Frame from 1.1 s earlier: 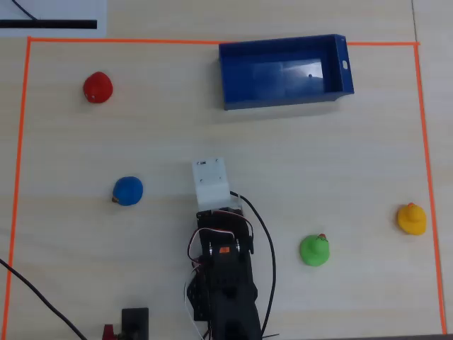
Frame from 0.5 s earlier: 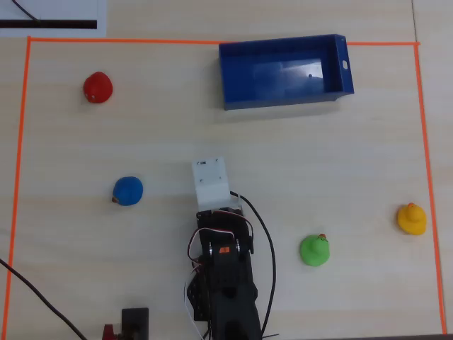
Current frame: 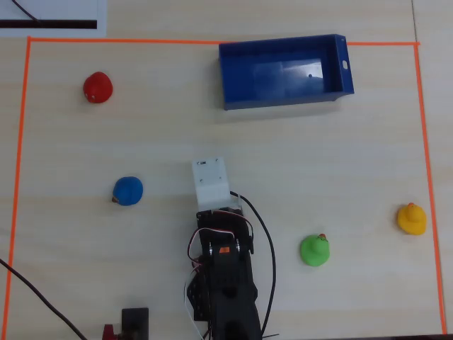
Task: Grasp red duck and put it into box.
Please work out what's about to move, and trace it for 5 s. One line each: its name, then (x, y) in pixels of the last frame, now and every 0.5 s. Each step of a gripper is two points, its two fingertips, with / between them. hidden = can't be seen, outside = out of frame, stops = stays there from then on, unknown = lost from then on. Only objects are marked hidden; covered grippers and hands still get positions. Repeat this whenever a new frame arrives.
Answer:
gripper: (219, 212)/(214, 212) (219, 212)/(214, 212) (219, 212)/(214, 212) (219, 212)/(214, 212) (219, 212)/(214, 212) (212, 212)/(212, 213) (199, 158)/(191, 160) (167, 124)/(138, 133) (142, 93)/(108, 99) (124, 90)/(91, 97) (107, 80)/(73, 88)

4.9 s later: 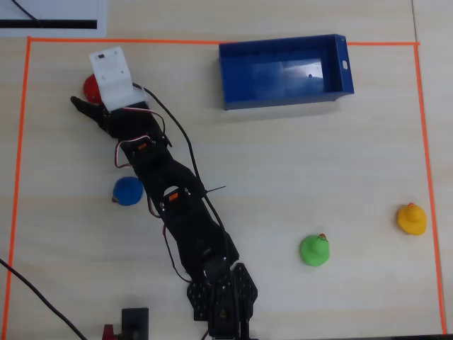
red duck: (98, 88) (101, 86) (107, 88) hidden hidden hidden hidden (255, 70) stops
gripper: (108, 82)/(74, 90) (113, 83)/(80, 90) (119, 83)/(92, 88) (130, 75)/(122, 76) (252, 37)/(245, 34) (271, 56)/(264, 53) (268, 61)/(253, 55) (277, 44)/(265, 35) (219, 85)/(219, 85) (219, 208)/(219, 208) (219, 211)/(219, 211)

